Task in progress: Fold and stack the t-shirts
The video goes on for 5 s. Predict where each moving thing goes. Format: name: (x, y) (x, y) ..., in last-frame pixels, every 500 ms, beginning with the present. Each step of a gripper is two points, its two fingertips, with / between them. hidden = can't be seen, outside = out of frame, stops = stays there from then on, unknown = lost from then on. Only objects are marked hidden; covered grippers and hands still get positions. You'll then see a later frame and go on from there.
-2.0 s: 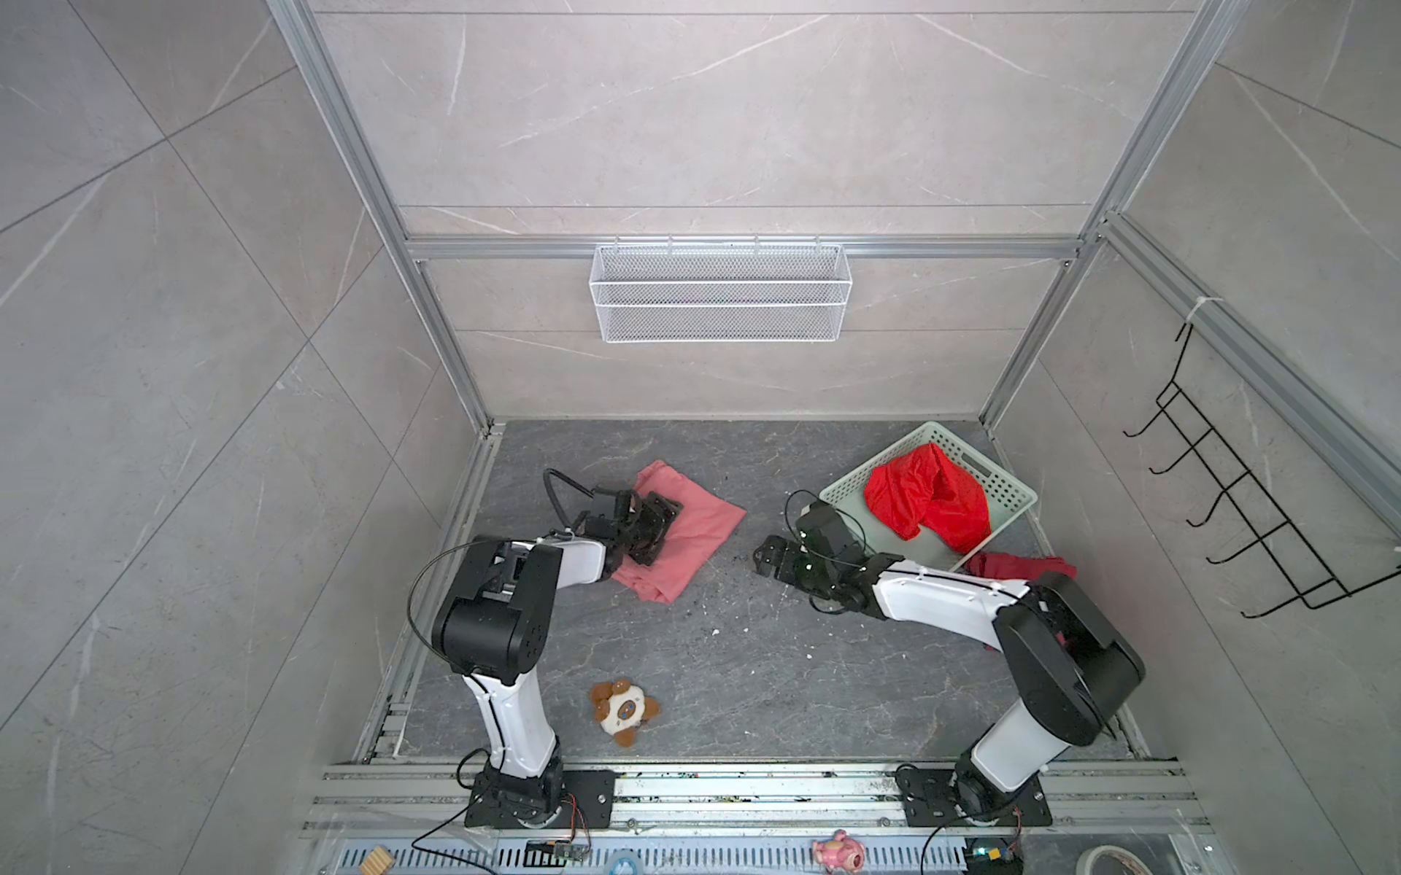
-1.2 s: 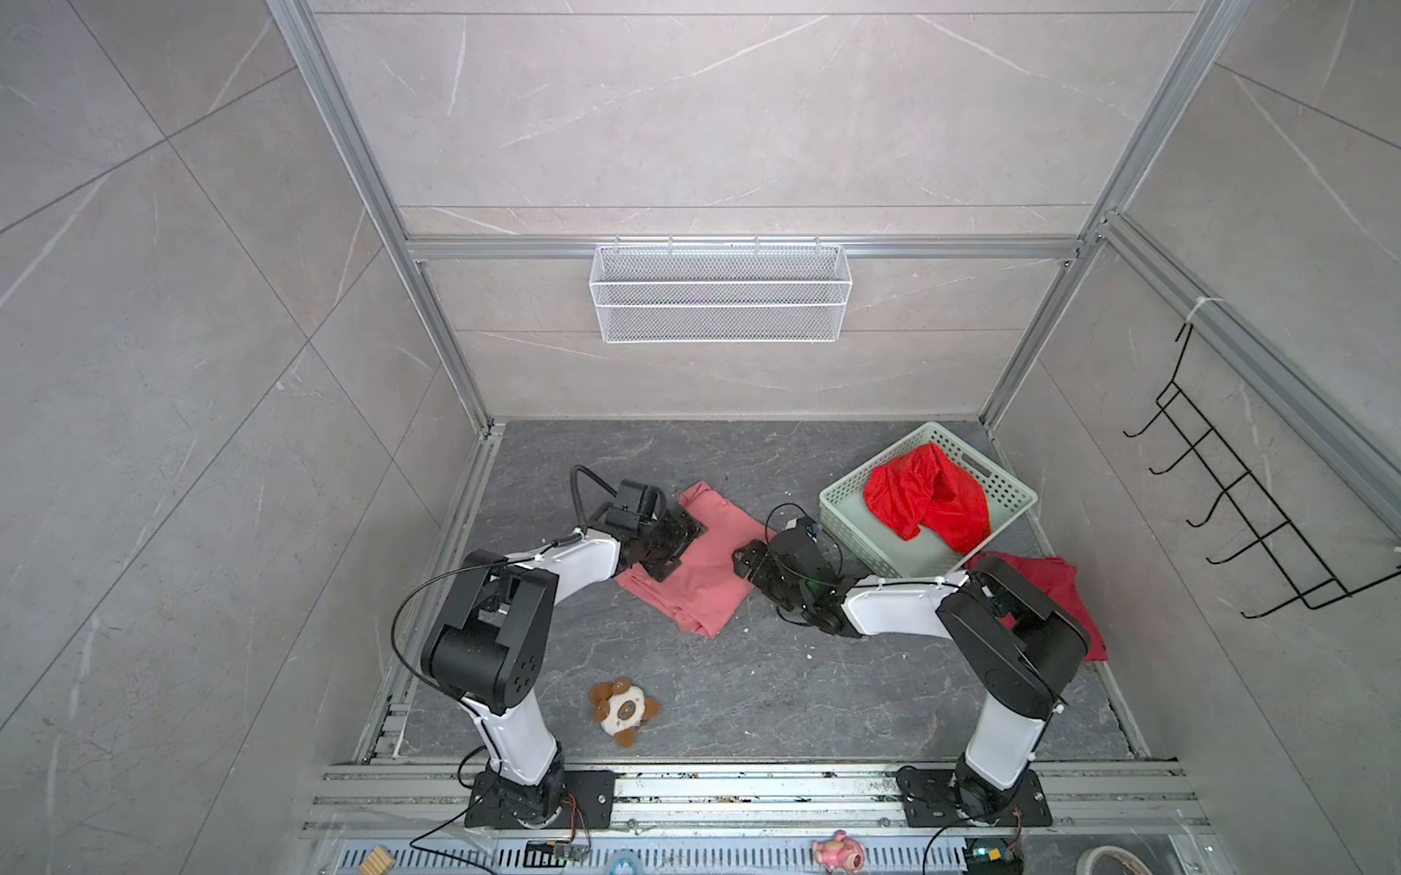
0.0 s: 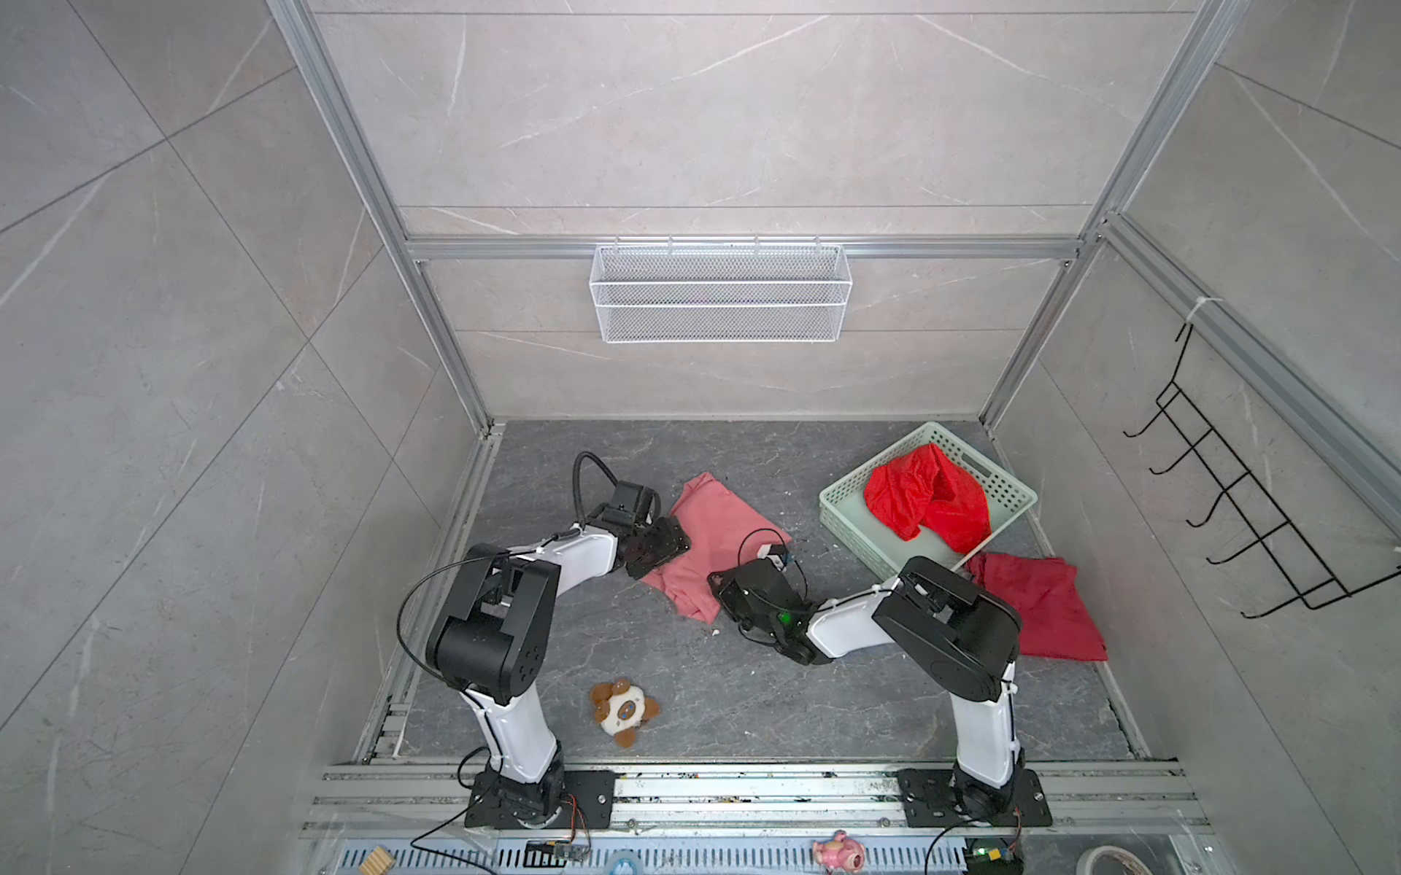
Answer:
folded pink t-shirt: (714, 547) (726, 558) (763, 589) (792, 614) (822, 625) (851, 632) (874, 640) (863, 645) (854, 641) (847, 633) (846, 610)
light green plastic basket: (928, 507) (928, 507) (928, 507) (928, 507) (932, 504) (937, 499) (941, 494) (941, 494) (944, 485) (949, 464) (950, 459)
crumpled bright red t-shirt: (928, 497) (928, 497) (928, 497) (928, 497) (931, 493) (935, 489) (939, 486) (939, 486) (941, 477) (947, 456) (950, 451)
robot's left gripper: (662, 564)/(690, 545) (653, 567)/(686, 551) (732, 503)/(768, 500) (812, 530)/(844, 530) (811, 506)/(841, 500) (782, 491)/(811, 480) (852, 553)/(885, 553) (913, 598)/(942, 592) (928, 585)/(953, 577) (898, 519)/(926, 512) (824, 522)/(856, 520)
robot's right gripper: (710, 576)/(716, 584) (739, 583)/(742, 585) (788, 627)/(791, 629) (820, 653)/(823, 655) (839, 664)/(843, 667) (872, 665)/(876, 668) (897, 686)/(901, 689) (881, 677)/(885, 680) (870, 674)/(874, 677) (868, 672)/(872, 674) (864, 633)/(868, 636)

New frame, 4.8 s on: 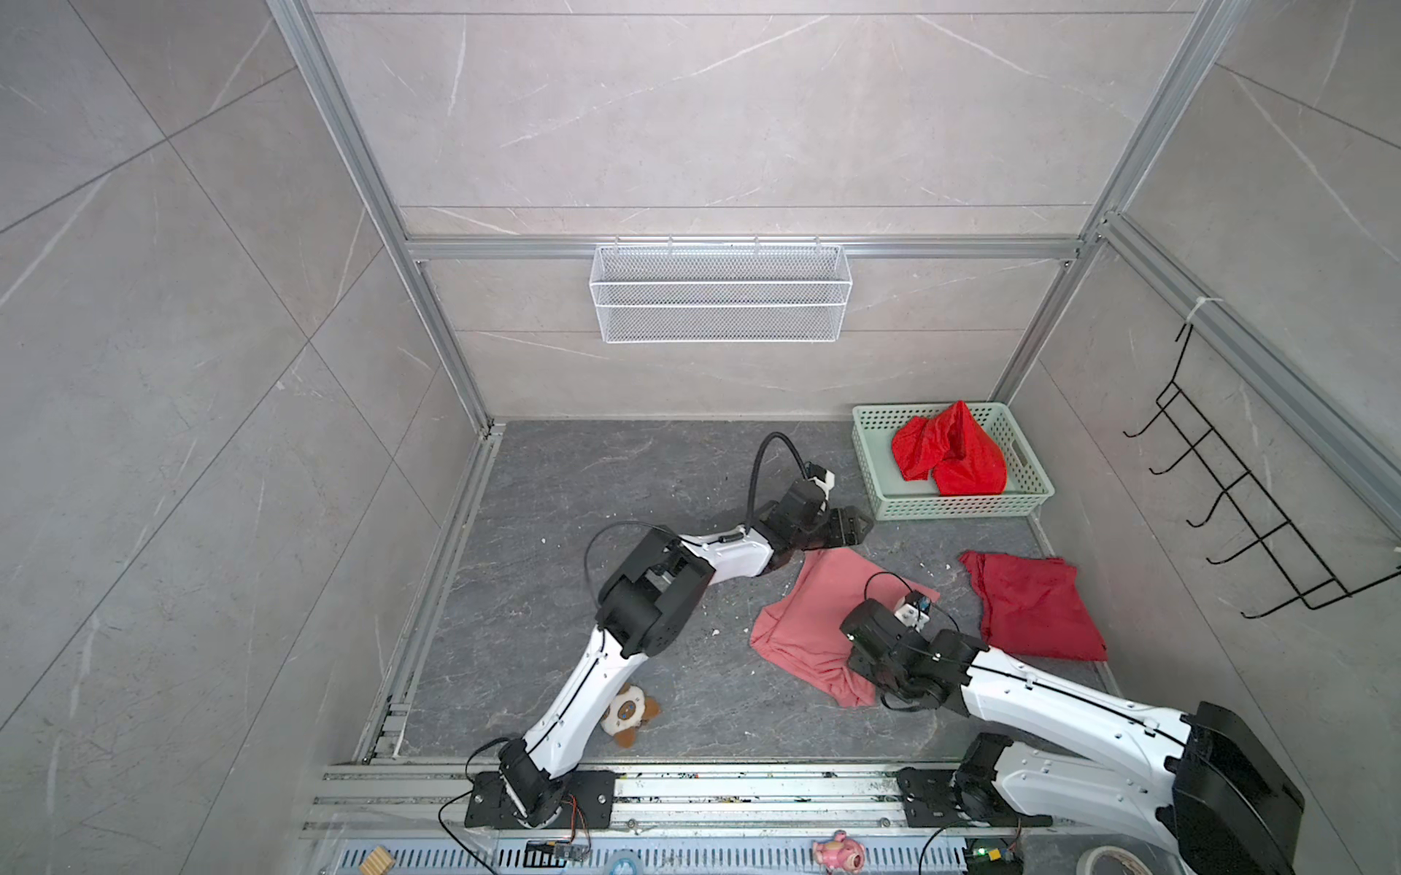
folded pink t-shirt: (838, 626) (862, 577) (916, 538) (963, 514) (1033, 518) (1067, 531) (1101, 545) (1073, 573) (1031, 584) stops
robot's left gripper: (845, 532)/(874, 526) (776, 520)/(810, 520) (760, 535)/(794, 534) (770, 538)/(803, 536) (780, 532)/(812, 528) (791, 536)/(823, 531) (798, 539)/(829, 534) (804, 538)/(835, 533) (807, 538)/(839, 533) stops
robot's right gripper: (866, 655)/(870, 657) (874, 574)/(878, 577) (935, 522)/(939, 524) (969, 492)/(973, 494) (1035, 494)/(1040, 496) (1092, 520)/(1097, 523) (1099, 527)/(1104, 530) (1068, 553)/(1072, 556) (1019, 588)/(1048, 620) (1043, 589)/(1077, 650) (1076, 587)/(1092, 650)

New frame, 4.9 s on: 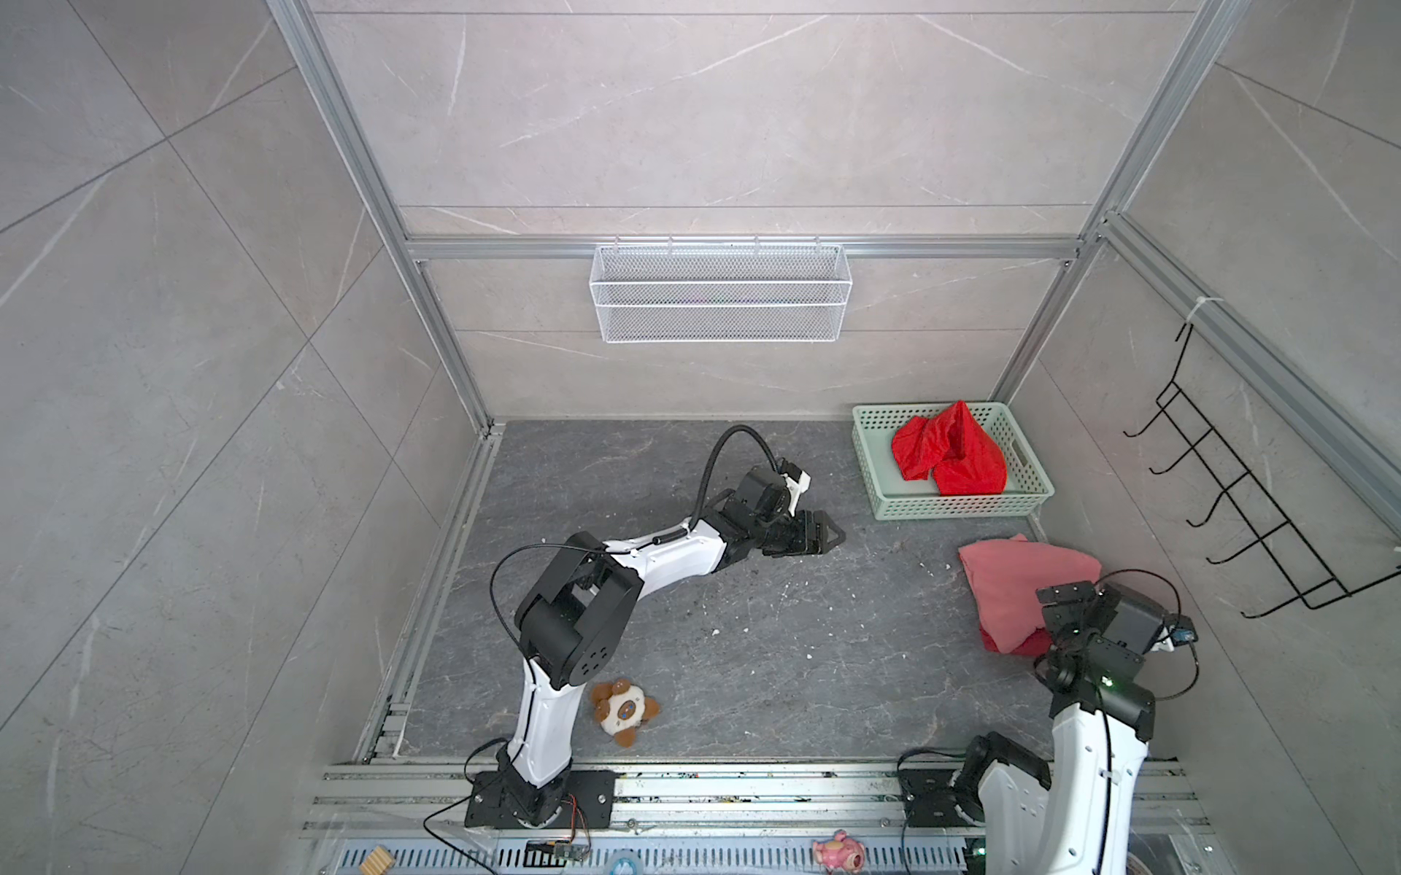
folded pink t-shirt: (1029, 591) (1033, 594) (1033, 595) (1035, 597) (1044, 601) (1050, 607) (1047, 605) (1043, 600) (1044, 603) stops
robot's left gripper: (814, 544)/(844, 540) (809, 542)/(838, 536) (806, 547)/(835, 540) (809, 541)/(838, 534) (809, 544)/(837, 537) (811, 544)/(839, 537) (810, 548)/(838, 540) (808, 550)/(836, 542) (803, 528)/(834, 526) (651, 479)/(702, 476) (517, 567)/(571, 553)
robot's right gripper: (1065, 590)/(1089, 653) (1113, 611)/(1093, 665) (1109, 613)/(1084, 653) (1100, 625)/(1096, 631) (1142, 600)/(1144, 620) (1140, 604)/(1152, 658) (1083, 598)/(1092, 629) (1043, 604)/(1049, 625) (1053, 543)/(1072, 582) (907, 517)/(953, 543) (840, 521)/(897, 520)

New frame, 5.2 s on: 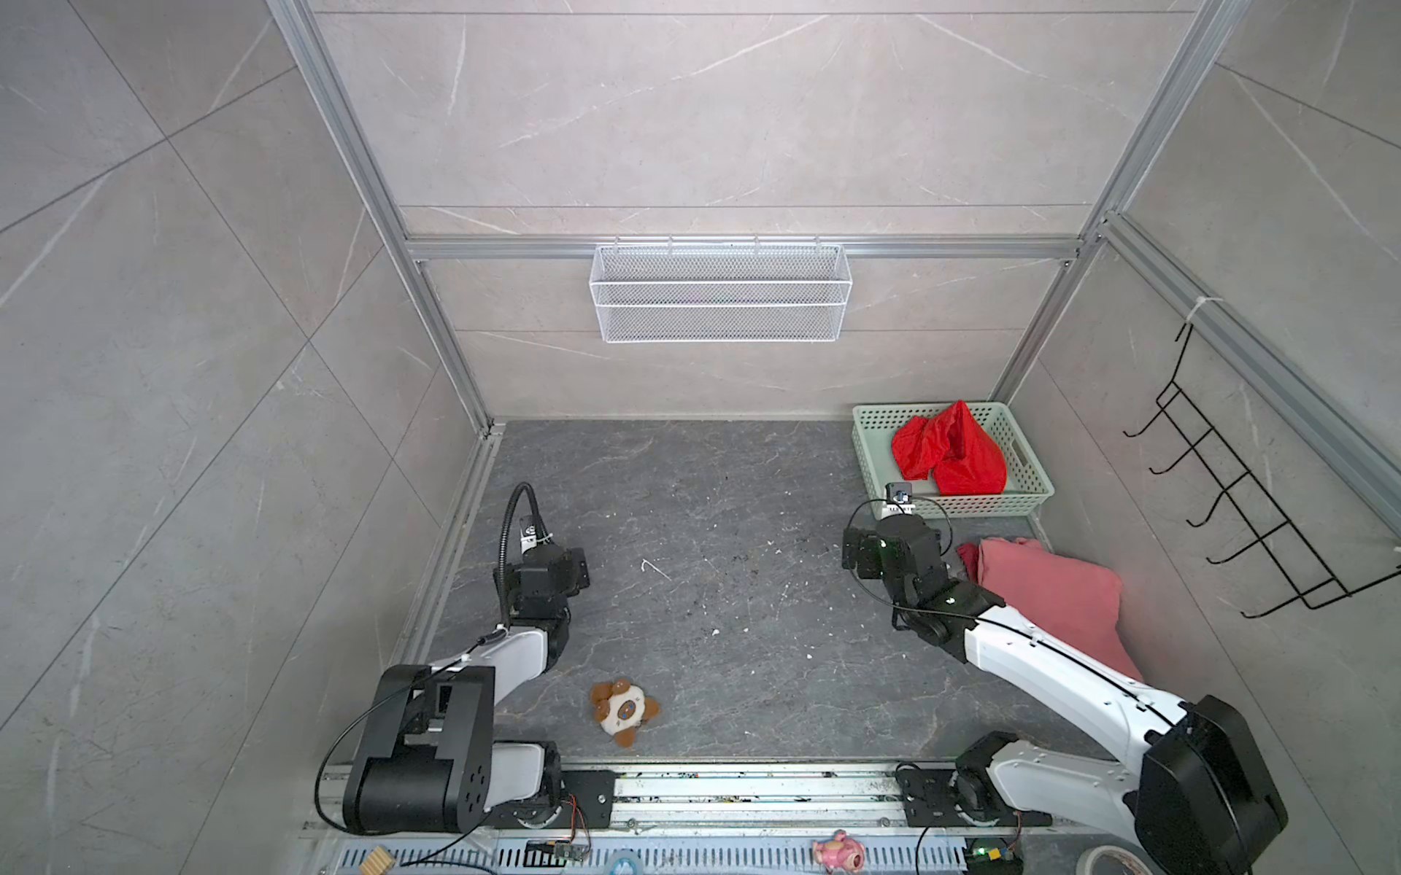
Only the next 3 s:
robot's right gripper: (850, 528)/(909, 528) (882, 535)/(942, 535) (897, 538)/(954, 543) (887, 537)/(941, 539) stops

